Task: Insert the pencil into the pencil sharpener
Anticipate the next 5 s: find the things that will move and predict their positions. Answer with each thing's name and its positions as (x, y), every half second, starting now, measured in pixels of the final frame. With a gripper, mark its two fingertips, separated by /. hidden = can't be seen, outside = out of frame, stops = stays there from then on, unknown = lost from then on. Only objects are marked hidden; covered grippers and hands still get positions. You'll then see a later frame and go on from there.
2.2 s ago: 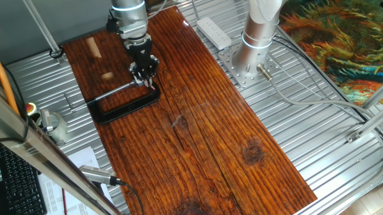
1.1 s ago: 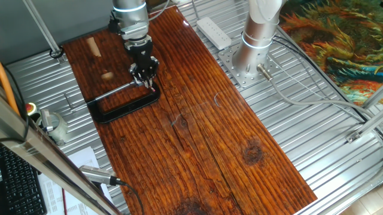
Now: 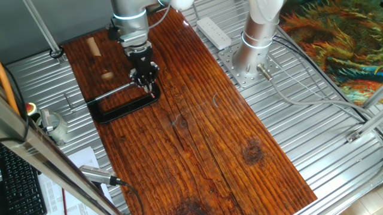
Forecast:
red pencil with pink eraser: (148, 90) (148, 93) (148, 96) stops

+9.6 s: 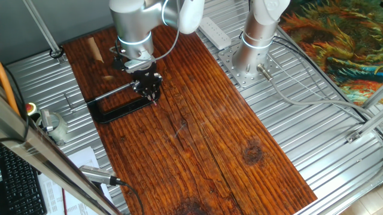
gripper: (151, 98)/(150, 99) (151, 98)/(149, 99) (151, 98)/(147, 100) (153, 95)/(145, 99) (149, 96)/(143, 98) (144, 97)/(144, 97) (143, 96)/(143, 96) (143, 94)/(143, 94) (142, 90)/(142, 90) stops

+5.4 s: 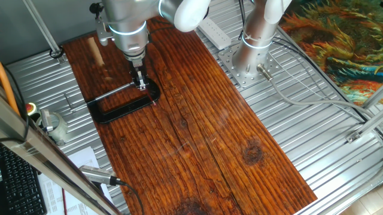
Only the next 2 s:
gripper: (143, 89)/(143, 89) (142, 88)/(142, 88) (143, 86)/(143, 86) (143, 80)/(143, 80) (143, 80)/(143, 80)

